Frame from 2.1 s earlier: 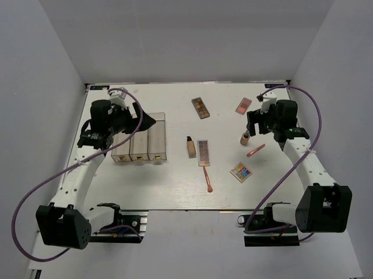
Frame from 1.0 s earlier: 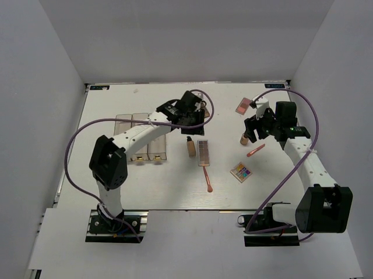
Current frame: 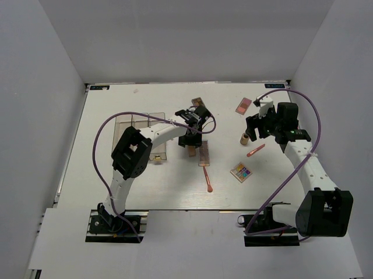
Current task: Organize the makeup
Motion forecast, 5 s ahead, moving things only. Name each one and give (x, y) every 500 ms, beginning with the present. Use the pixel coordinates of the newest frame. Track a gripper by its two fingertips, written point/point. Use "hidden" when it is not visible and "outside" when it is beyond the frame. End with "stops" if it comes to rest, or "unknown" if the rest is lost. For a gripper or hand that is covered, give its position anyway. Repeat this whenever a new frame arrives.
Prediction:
flat beige foundation bottle: (191, 147) (191, 147) (182, 137) (151, 120) (126, 122) (124, 126) (126, 130) stops
round beige foundation bottle: (245, 138) (245, 138) (245, 138) (245, 138) (245, 138) (245, 138) (245, 138) (245, 138) (245, 138) (245, 138) (237, 133)
robot's left gripper: (185, 146)/(195, 147) (187, 147)/(194, 147) (185, 142)/(192, 142) (139, 114)/(146, 112) (116, 123)/(123, 121) (120, 130)/(127, 128) (116, 125)/(130, 122) (133, 112)/(144, 108) (138, 126)/(150, 121) (139, 125)/(150, 120) (140, 110)/(152, 105)
robot's right gripper: (247, 131)/(261, 124) (247, 131)/(261, 123) (247, 131)/(261, 123) (248, 130)/(262, 123) (248, 131)/(262, 124) (248, 132)/(262, 124) (247, 132)/(263, 124) (245, 133)/(260, 126) (242, 135)/(254, 130) (241, 138)/(248, 135) (237, 136)/(242, 132)

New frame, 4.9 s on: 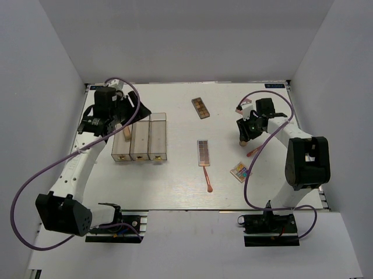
round beige foundation bottle: (244, 139) (209, 119) (154, 129) (127, 139) (121, 143) (123, 145) (121, 149) hidden (121, 149) stops
robot's left gripper: (139, 117)/(150, 112) (147, 92)/(157, 90) (147, 76)/(156, 76) (145, 77)/(154, 77) (146, 84)/(155, 83) (147, 86)/(156, 84) (157, 92)/(162, 91) (200, 133)/(212, 131) (194, 155)/(210, 155) (196, 153)/(212, 154) (196, 153)/(207, 154)
robot's right gripper: (241, 139)/(246, 136) (208, 118)/(211, 113) (149, 130)/(150, 125) (123, 140)/(124, 134) (121, 141)/(123, 134) (124, 140)/(125, 132) (177, 103)/(177, 103) (230, 120)/(243, 114) (245, 124)/(259, 122) (244, 128)/(258, 125) (246, 127)/(260, 126)

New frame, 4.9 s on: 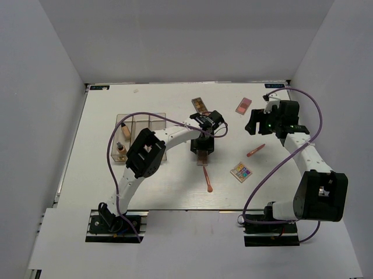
long clear-cased nude eyeshadow palette: (202, 153) (199, 144) (154, 118) (142, 125) (138, 129) (141, 135) stops
robot's left gripper: (197, 153)/(207, 154) (192, 143)/(203, 144) (148, 116)/(159, 113) (134, 128)/(145, 126) (131, 129)/(143, 129) (131, 131)/(146, 131) (145, 120)/(157, 118) (160, 117)/(172, 114) (163, 122)/(175, 119) (165, 123)/(177, 120) (166, 122)/(178, 119)
robot's right gripper: (246, 127)/(259, 126) (245, 130)/(258, 128) (245, 130)/(256, 129) (245, 131)/(256, 129) (244, 131)/(256, 129) (244, 131)/(255, 129) (244, 114)/(257, 112) (237, 100)/(252, 101) (240, 102)/(255, 106) (238, 102)/(252, 106) (236, 101)/(249, 104)

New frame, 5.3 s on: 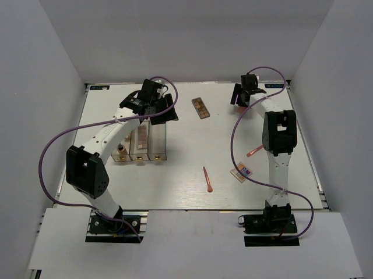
pink blush palette: (244, 106) (243, 106) (243, 106) (230, 107) (192, 111) (155, 125) (140, 129) (142, 130) (141, 134) stops
robot's left gripper: (166, 122)/(178, 119) (166, 122)/(178, 119) (166, 122)/(178, 119) (167, 120)/(178, 117) (158, 99)/(170, 96) (142, 93)/(154, 90) (136, 100)/(147, 96) (135, 102)/(147, 98) (137, 102)/(148, 98) (159, 99)/(165, 97) (191, 109)/(202, 105)
robot's right gripper: (236, 103)/(249, 106) (236, 107)/(250, 110) (238, 107)/(248, 109) (228, 110)/(236, 110) (191, 116)/(195, 112) (150, 128)/(154, 125) (136, 133)/(144, 131) (136, 132)/(144, 130) (134, 132)/(145, 129) (178, 99)/(189, 96) (237, 107)/(239, 107)

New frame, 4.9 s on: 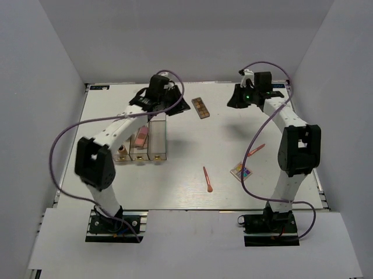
brown eyeshadow palette: (200, 108) (200, 108) (200, 108) (200, 108) (200, 108) (200, 108) (200, 108) (197, 111) (171, 108) (149, 123) hidden
robot's left gripper: (184, 111)/(190, 108) (191, 125)/(206, 119) (194, 119)/(208, 113) (162, 92)/(180, 83) (146, 118)/(163, 108) (145, 120)/(162, 109) (145, 120)/(162, 110) (145, 120)/(161, 109) (143, 116)/(159, 107) (137, 116)/(152, 107) (128, 122)/(142, 113)
robot's right gripper: (228, 104)/(229, 104) (242, 110)/(250, 110) (231, 113)/(243, 111) (201, 109)/(213, 104) (197, 117)/(210, 110) (195, 116)/(208, 109) (196, 114)/(207, 109) (195, 116)/(203, 112) (172, 112)/(179, 109) (143, 131)/(151, 127) (137, 133)/(146, 131)

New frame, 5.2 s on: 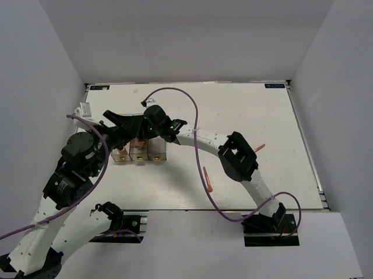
robot's left gripper: (128, 124)/(141, 115) (126, 127)/(139, 118) (130, 126)/(143, 117) (177, 127)/(187, 125) (222, 150)/(237, 156) (230, 162)/(244, 172) (238, 167)/(251, 179) (236, 167)/(248, 180) (235, 167)/(247, 178) (204, 142)/(220, 148) (146, 129)/(163, 129)
robot's right gripper: (136, 134)/(146, 132) (133, 135)/(148, 132) (134, 133)/(149, 128) (202, 108)/(216, 104) (240, 112)/(252, 111) (254, 110)/(265, 111) (255, 110)/(265, 111) (255, 110)/(266, 112) (256, 113)/(265, 115) (255, 118)/(262, 119) (253, 120)/(260, 120)

